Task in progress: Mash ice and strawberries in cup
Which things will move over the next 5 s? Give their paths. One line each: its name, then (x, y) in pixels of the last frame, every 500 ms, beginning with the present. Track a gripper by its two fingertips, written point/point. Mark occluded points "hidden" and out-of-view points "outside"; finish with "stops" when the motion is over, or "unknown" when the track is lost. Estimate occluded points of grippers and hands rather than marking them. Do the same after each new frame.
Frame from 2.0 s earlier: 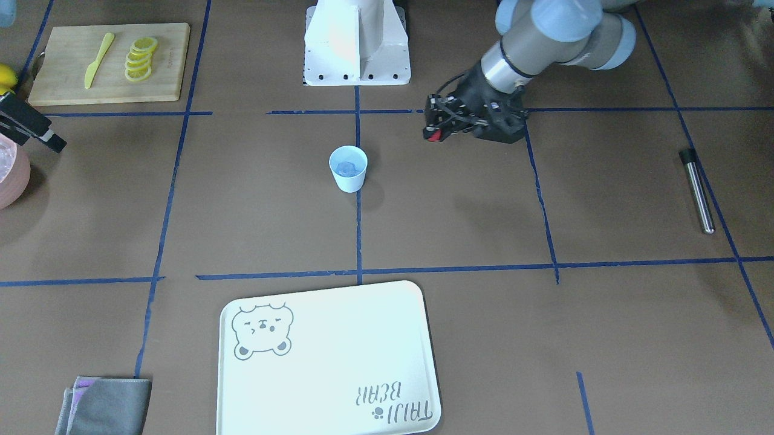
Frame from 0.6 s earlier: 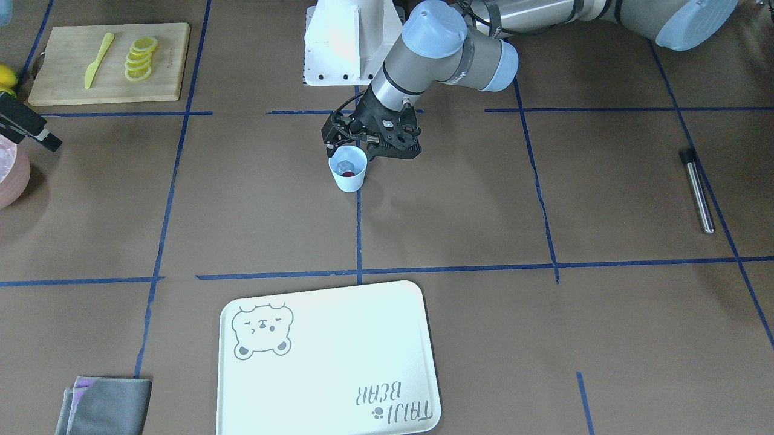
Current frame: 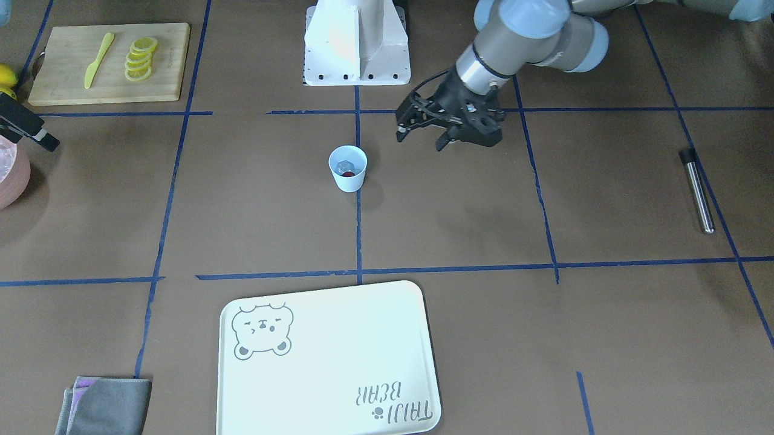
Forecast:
metal muddler with black tip: (698, 190) (698, 190) (698, 190) (698, 190) (698, 190) (698, 190) (698, 190) (698, 190) (696, 190) (690, 191) (678, 191)
robot's left gripper: (435, 148)/(399, 139) (593, 171)/(557, 157) (714, 209)/(676, 199) (737, 222)/(699, 218) (728, 219)/(691, 217) (722, 216)/(685, 214) (722, 214)/(686, 213) (718, 214)/(685, 213) (714, 214)/(687, 213) (706, 214)/(691, 214) (690, 217)/(678, 216)
robot's right gripper: (54, 147)/(21, 139) (43, 146)/(9, 139) (33, 143)/outside stops

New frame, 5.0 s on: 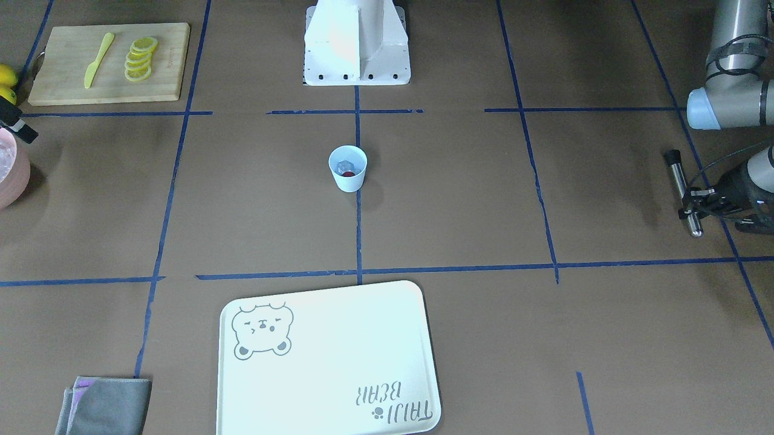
metal muddler with black tip: (685, 192) (600, 178) (514, 165) (423, 154) (375, 133) (339, 116) (334, 125) (329, 135) (332, 141) stops
robot's left gripper: (692, 218)/(680, 216) (625, 203)/(612, 197) (501, 187)/(489, 178) (417, 168)/(405, 156) (354, 131)/(343, 120) (326, 114)/(315, 104) (316, 129)/(306, 119) (317, 133)/(307, 124) (319, 140)/(309, 131) (322, 146)/(313, 138) (328, 150)/(318, 142)
robot's right gripper: (32, 139)/outside (30, 138)/outside (20, 129)/outside (15, 124)/outside (15, 124)/outside (17, 123)/outside (16, 122)/outside (11, 121)/outside stops

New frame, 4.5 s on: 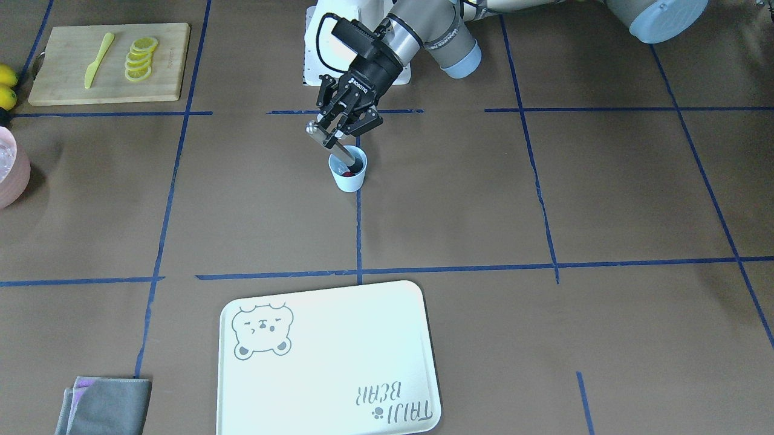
metal muddler with black tip: (335, 149) (332, 142) (330, 136) (327, 130) (372, 149) (432, 172) (531, 193) (618, 207) (650, 188) (663, 175) (658, 171)
robot's left gripper: (323, 147)/(313, 138) (328, 150)/(319, 142) (328, 149)/(318, 141) (315, 128)/(304, 119) (341, 126)/(329, 119) (421, 177)/(406, 172) (522, 224)/(506, 219) (630, 226)/(613, 222) (665, 208)/(650, 206) (671, 198)/(657, 198) (667, 195)/(654, 196)

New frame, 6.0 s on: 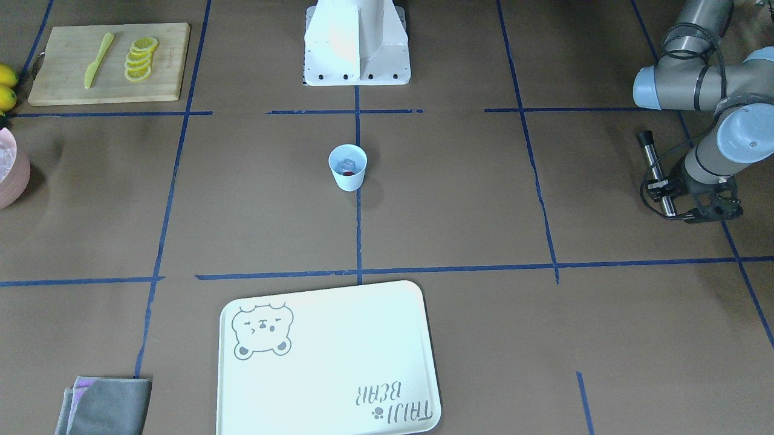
robot's left gripper: (668, 197)/(655, 199) (667, 203)/(653, 204) (680, 203)/(643, 206) (700, 183)/(655, 183) outside/(739, 164) outside/(773, 141) outside outside outside outside outside
robot's right gripper: (3, 126)/outside (3, 126)/outside (3, 126)/outside outside outside outside outside outside outside outside outside

